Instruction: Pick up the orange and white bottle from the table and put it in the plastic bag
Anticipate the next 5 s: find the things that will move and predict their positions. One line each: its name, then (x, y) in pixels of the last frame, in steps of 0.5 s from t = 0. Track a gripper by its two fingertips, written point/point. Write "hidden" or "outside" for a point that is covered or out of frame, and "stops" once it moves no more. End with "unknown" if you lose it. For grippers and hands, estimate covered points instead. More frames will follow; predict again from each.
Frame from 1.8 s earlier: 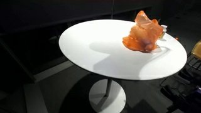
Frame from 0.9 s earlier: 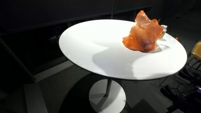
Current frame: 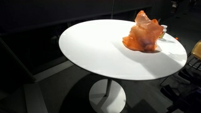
black robot gripper: (173, 12)/(190, 9) (168, 19)/(187, 16) (168, 19)/(187, 17) (163, 20)/(179, 21) (158, 22)/(171, 25) (153, 24)/(164, 28) (153, 23)/(161, 27) (152, 22)/(166, 24) (155, 24)/(170, 24) (156, 26)/(169, 27) (160, 27)/(166, 28)

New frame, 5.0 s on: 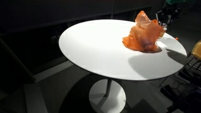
orange and white bottle: (162, 31) (160, 23) (158, 17) (154, 15) (150, 14) (146, 14) (143, 15) (143, 19) (143, 28) hidden hidden
black robot gripper: (160, 27)/(166, 28) (158, 19)/(164, 20) (156, 13)/(163, 13) (153, 11)/(159, 12) (149, 10)/(155, 10) (145, 10)/(152, 10) (142, 11)/(149, 11) (141, 16)/(149, 16) (142, 23)/(150, 23) (143, 18)/(153, 17) (143, 12)/(157, 11)

